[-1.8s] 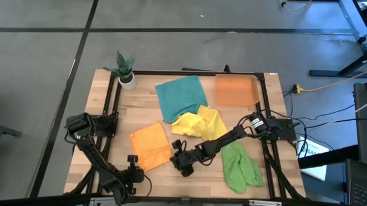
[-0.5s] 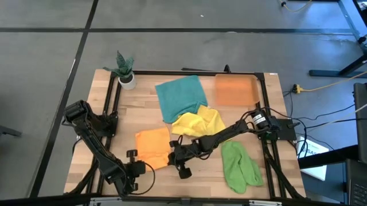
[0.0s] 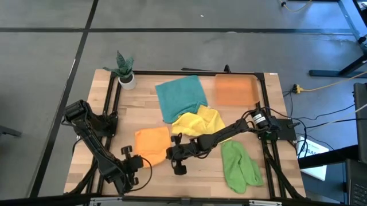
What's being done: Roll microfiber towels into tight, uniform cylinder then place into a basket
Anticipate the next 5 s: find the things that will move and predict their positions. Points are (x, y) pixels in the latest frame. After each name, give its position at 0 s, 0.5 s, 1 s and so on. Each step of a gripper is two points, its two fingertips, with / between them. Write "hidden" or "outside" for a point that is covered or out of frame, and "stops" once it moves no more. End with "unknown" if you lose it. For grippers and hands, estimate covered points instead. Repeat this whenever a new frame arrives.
orange microfiber towel: (154, 147) (154, 145) (154, 142) (155, 140) stops
robot's left gripper: (139, 163)/(139, 163) (137, 158)/(137, 158) (139, 154)/(139, 154) (140, 149)/(140, 149) (138, 146)/(138, 146) (139, 147)/(139, 147) (140, 147)/(140, 147) (138, 142)/(140, 144) (140, 144)/(141, 146) (142, 149)/(143, 151) (141, 148)/(142, 150)
robot's right gripper: (166, 158)/(166, 158) (166, 153)/(166, 153) (167, 148)/(167, 148) (167, 146)/(167, 146) (167, 142)/(167, 142) stops

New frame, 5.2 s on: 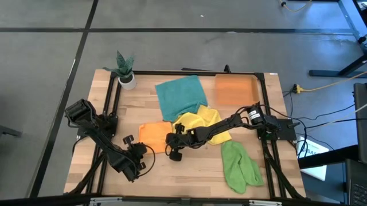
robot's right gripper: (168, 144)/(168, 143) (165, 144)/(166, 139) (166, 151)/(165, 146) (169, 155)/(167, 151) (170, 149)/(169, 144) (171, 146)/(170, 144) stops

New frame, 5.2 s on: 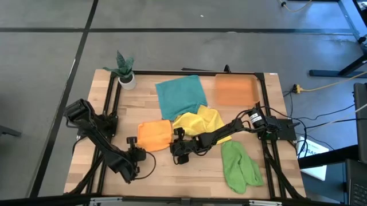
orange microfiber towel: (155, 136) (156, 140) (155, 143) (156, 145) (157, 147) (157, 151) (158, 155) (161, 154) (162, 150) (162, 147) (163, 143)
robot's left gripper: (140, 151)/(140, 151) (140, 157)/(140, 157) (141, 161)/(141, 161) (141, 161)/(141, 161) (142, 161)/(142, 161) (142, 165)/(142, 165) (141, 171)/(141, 171) (144, 165)/(144, 165) (143, 162)/(143, 162) (147, 157)/(147, 157) (144, 149)/(144, 149)
robot's right gripper: (171, 145)/(171, 145) (171, 152)/(171, 152) (171, 154)/(171, 153) (171, 157)/(171, 157) (171, 157)/(171, 157) (171, 159)/(171, 159) (173, 169)/(173, 169) (172, 166)/(172, 165) (172, 158)/(172, 158) (173, 156)/(173, 155) (173, 151)/(173, 151)

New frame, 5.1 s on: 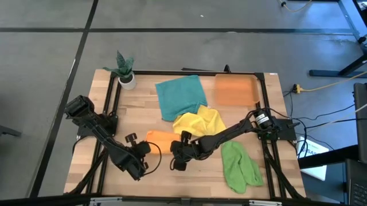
robot's left gripper: (145, 148)/(145, 148) (147, 140)/(147, 140) (150, 137)/(150, 137) (150, 138)/(150, 138) (150, 137)/(150, 138) (148, 133)/(149, 135) (155, 140)/(156, 143) (156, 140)/(157, 142) (156, 140)/(157, 142) (155, 140)/(156, 143) (154, 144)/(154, 147)
robot's right gripper: (174, 150)/(174, 150) (177, 143)/(177, 143) (181, 139)/(181, 138) (181, 139)/(181, 139) (181, 139)/(181, 139) (181, 140)/(181, 140) (181, 140)/(181, 140) (181, 140)/(181, 140) (181, 142)/(181, 141) (176, 145)/(177, 141) (175, 148)/(176, 143)

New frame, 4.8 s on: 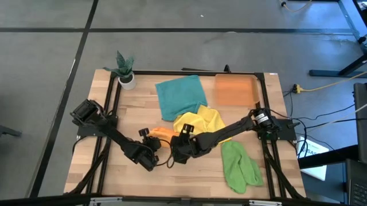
orange microfiber towel: (164, 137) (163, 142) (163, 142) (163, 142) (163, 142) (163, 142) (163, 141) (163, 141) (163, 141) (163, 144) (163, 150)
robot's left gripper: (155, 141)/(156, 143) (153, 146)/(154, 148) (154, 146)/(154, 148) (154, 151)/(154, 153) (150, 147)/(150, 150) (150, 146)/(149, 148) (149, 147)/(149, 147) (148, 147)/(148, 147) (148, 147)/(148, 147) (149, 147)/(149, 147) (146, 158)/(146, 158)
robot's right gripper: (176, 143)/(177, 138) (172, 154)/(172, 150) (176, 147)/(176, 143) (176, 148)/(177, 144) (176, 148)/(177, 144) (176, 148)/(177, 144) (174, 149)/(174, 145) (176, 154)/(176, 150) (179, 152)/(179, 148) (179, 150)/(179, 150) (177, 157)/(177, 157)

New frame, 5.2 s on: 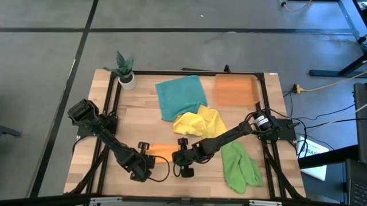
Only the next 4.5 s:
orange microfiber towel: (163, 153) (163, 156) (162, 151) (162, 145) (163, 153) (162, 148) (164, 141) (166, 135) (168, 129) (169, 126)
robot's left gripper: (145, 162)/(145, 162) (147, 163)/(147, 163) (145, 157)/(145, 157) (147, 153)/(147, 153) (149, 159)/(149, 159) (151, 151)/(151, 151) (151, 144)/(151, 144) (153, 136)/(153, 136) (153, 129)/(153, 129) (154, 126)/(154, 126)
robot's right gripper: (176, 161)/(176, 161) (175, 162)/(175, 161) (176, 155)/(176, 155) (178, 148)/(178, 148) (179, 158)/(179, 157) (178, 148)/(178, 148) (182, 140)/(182, 140) (185, 131)/(185, 131) (185, 127)/(185, 127) (185, 126)/(185, 126)

